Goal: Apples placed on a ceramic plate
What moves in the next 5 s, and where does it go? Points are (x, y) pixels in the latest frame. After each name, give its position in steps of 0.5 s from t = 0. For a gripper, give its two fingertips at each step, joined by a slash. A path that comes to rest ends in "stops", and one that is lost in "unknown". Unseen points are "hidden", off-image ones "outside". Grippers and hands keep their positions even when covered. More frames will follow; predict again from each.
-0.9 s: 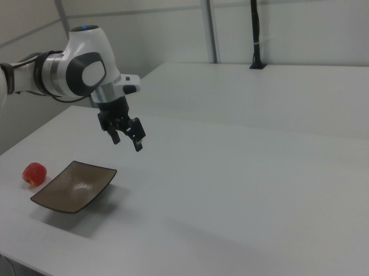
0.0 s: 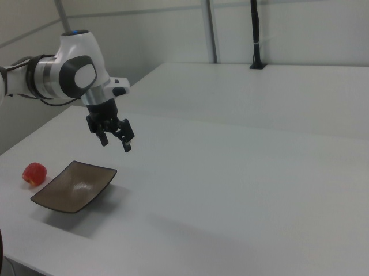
red apple: (35, 174) (35, 174) (35, 174) (35, 174) (35, 174) (35, 174) (35, 173) (41, 170) (54, 163) (67, 158) (72, 170)
gripper: (128, 151)/(107, 146) (88, 145)/(67, 140) (56, 151)/(35, 147) (47, 161)/(28, 158) (40, 163)/(20, 160) (44, 167)/(24, 165) (43, 171)/(28, 170) (43, 160)/(29, 158) (54, 142)/(41, 139) (74, 154)/(61, 152) (76, 155)/(58, 152)

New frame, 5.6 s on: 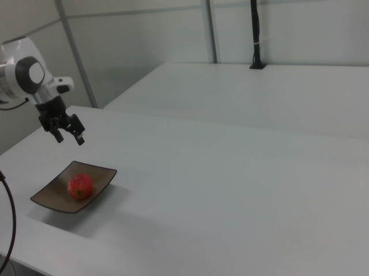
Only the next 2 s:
gripper: (82, 144)/(63, 142) (120, 135)/(99, 131) (144, 143)/(123, 137) stops

